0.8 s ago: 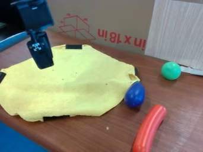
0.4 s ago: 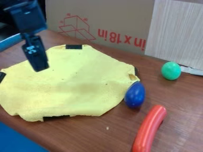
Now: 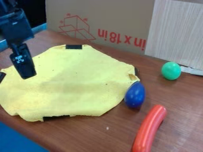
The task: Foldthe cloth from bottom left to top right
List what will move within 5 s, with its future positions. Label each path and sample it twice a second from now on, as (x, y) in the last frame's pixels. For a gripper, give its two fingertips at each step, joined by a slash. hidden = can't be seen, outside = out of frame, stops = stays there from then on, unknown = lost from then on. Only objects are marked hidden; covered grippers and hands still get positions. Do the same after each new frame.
yellow cloth: (68, 83) (68, 83) (68, 83) (68, 83) (66, 83) (64, 83) (63, 83) (63, 84) (70, 86) (76, 87) (83, 89)
black robot gripper: (29, 76)/(30, 68) (21, 84)/(20, 74) (16, 83)/(13, 74) (11, 82)/(6, 74) (8, 79)/(4, 73) (5, 76)/(3, 71) (4, 74)/(2, 71) (9, 74)/(7, 72) (36, 71)/(32, 71) (62, 69)/(57, 71) (88, 67)/(82, 70)

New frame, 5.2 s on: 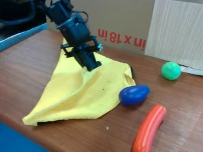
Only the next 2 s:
yellow cloth: (85, 89) (91, 87) (95, 84) stops
black robot gripper: (97, 66)/(91, 69) (109, 62)/(103, 65) (119, 64)/(114, 67) (122, 63)/(111, 66) (124, 63)/(110, 66)

